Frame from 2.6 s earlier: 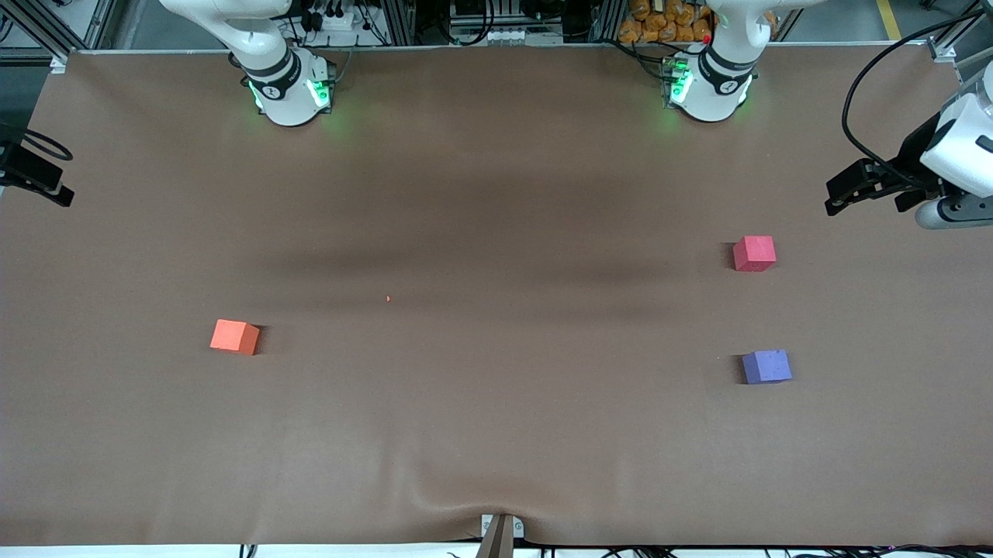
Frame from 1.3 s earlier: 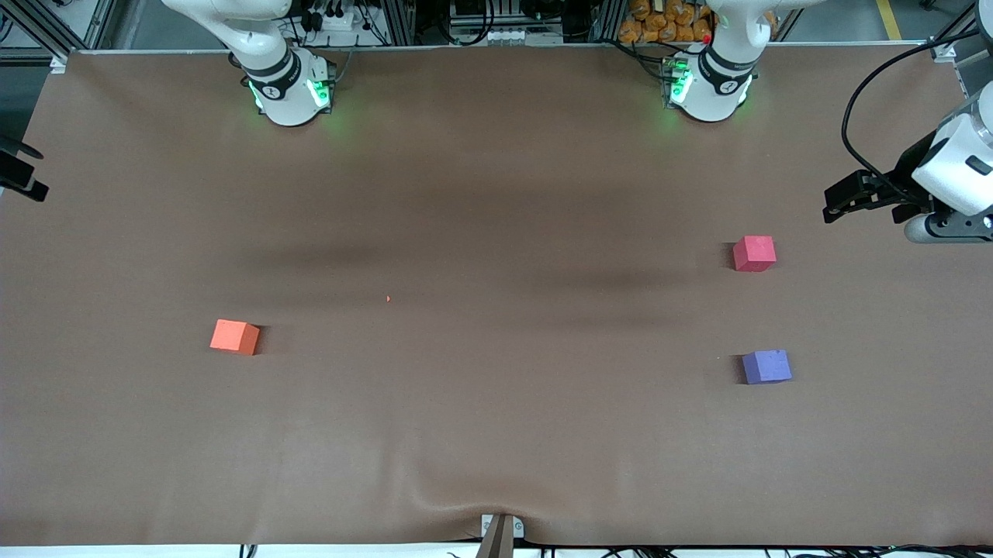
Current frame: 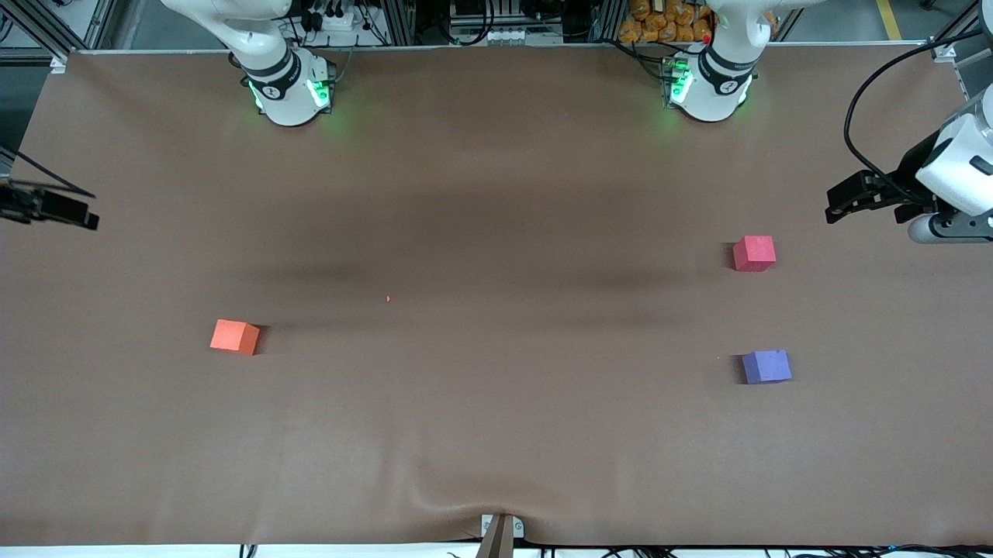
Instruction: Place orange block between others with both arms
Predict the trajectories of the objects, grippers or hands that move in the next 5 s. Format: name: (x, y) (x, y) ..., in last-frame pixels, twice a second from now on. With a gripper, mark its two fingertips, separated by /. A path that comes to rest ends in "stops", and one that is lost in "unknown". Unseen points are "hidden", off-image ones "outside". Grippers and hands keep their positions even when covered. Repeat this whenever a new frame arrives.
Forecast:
orange block: (234, 336) (234, 336) (234, 336) (234, 336) (234, 336) (234, 336) (248, 353) (339, 336) (454, 300) (497, 312) (503, 319)
robot's right gripper: (33, 217)/(94, 223) (78, 260)/(133, 265) (125, 288)/(174, 292) (180, 333)/(224, 335) (203, 337)/(243, 340) (216, 336)/(251, 339) (222, 358)/(248, 358) (353, 329)/(381, 327) (460, 290)/(485, 288) (482, 277)/(519, 275) (457, 287)/(499, 288)

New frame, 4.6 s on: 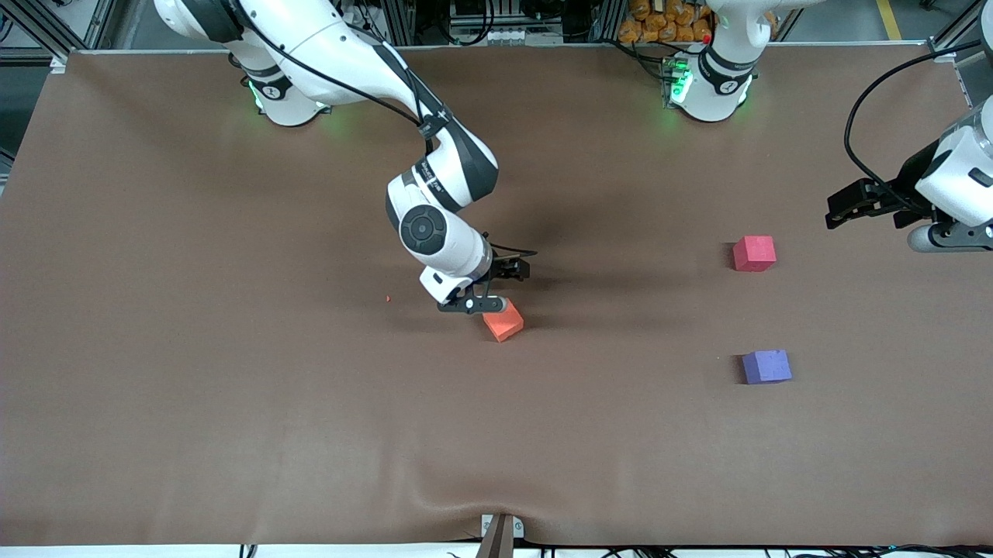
orange block: (503, 319) (503, 319) (503, 319) (503, 319) (503, 319) (503, 319) (503, 319) (503, 319) (502, 321) (521, 332) (579, 339)
robot's left gripper: (830, 224)/(893, 222) (823, 229)/(884, 228) (775, 247)/(834, 251) (682, 270)/(737, 271) (574, 303)/(623, 299) (499, 324)/(540, 308) (487, 329)/(522, 308) (491, 329)/(525, 308) (489, 329)/(520, 311) (494, 332)/(514, 320) (565, 349)/(589, 337)
robot's right gripper: (481, 277)/(521, 276) (445, 289)/(487, 291) (311, 281)/(361, 288) (161, 241)/(212, 250) (29, 210)/(86, 216) (30, 199)/(87, 204) (60, 208)/(118, 210) (69, 209)/(127, 215) (67, 211)/(126, 215) (79, 229)/(137, 233) (68, 234)/(126, 240)

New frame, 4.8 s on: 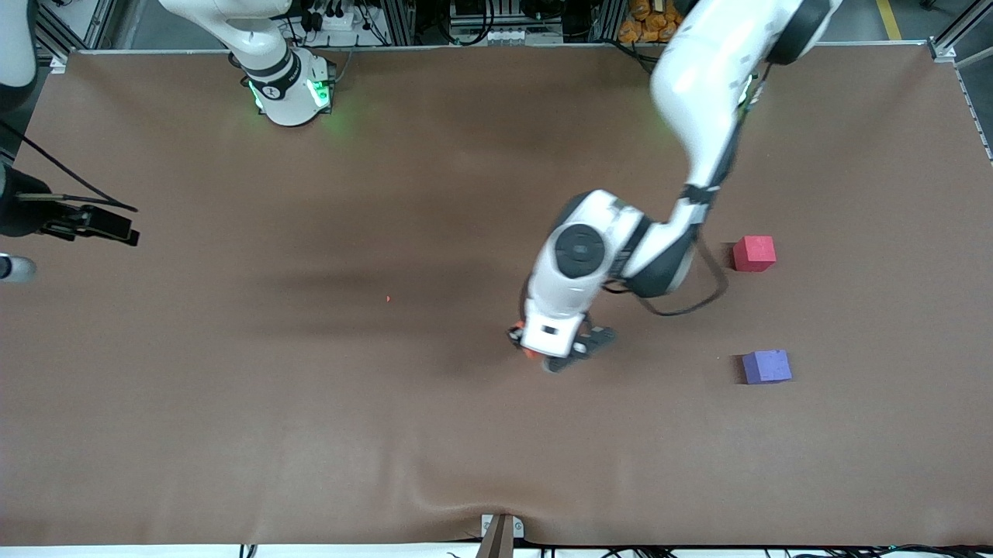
orange block: (534, 339) (681, 338) (804, 327) (794, 322) (777, 317) (763, 313) stops
robot's left gripper: (529, 344)/(552, 332) (670, 346)/(698, 337) (793, 332)/(821, 332) (771, 321)/(795, 323) (758, 317)/(782, 319) (752, 315)/(775, 317) (748, 312)/(774, 314) (759, 320)/(802, 323) (850, 318)/(905, 320) (887, 270)/(951, 270) (877, 221)/(944, 221)
robot's right gripper: (76, 235)/(134, 239) (69, 234)/(126, 240) (72, 234)/(130, 239) (89, 242)/(145, 246) (89, 253)/(145, 257) (86, 253)/(143, 257) (93, 240)/(149, 244) (92, 237)/(148, 240) (83, 210)/(140, 214) (71, 177)/(131, 180) (66, 191)/(127, 194)

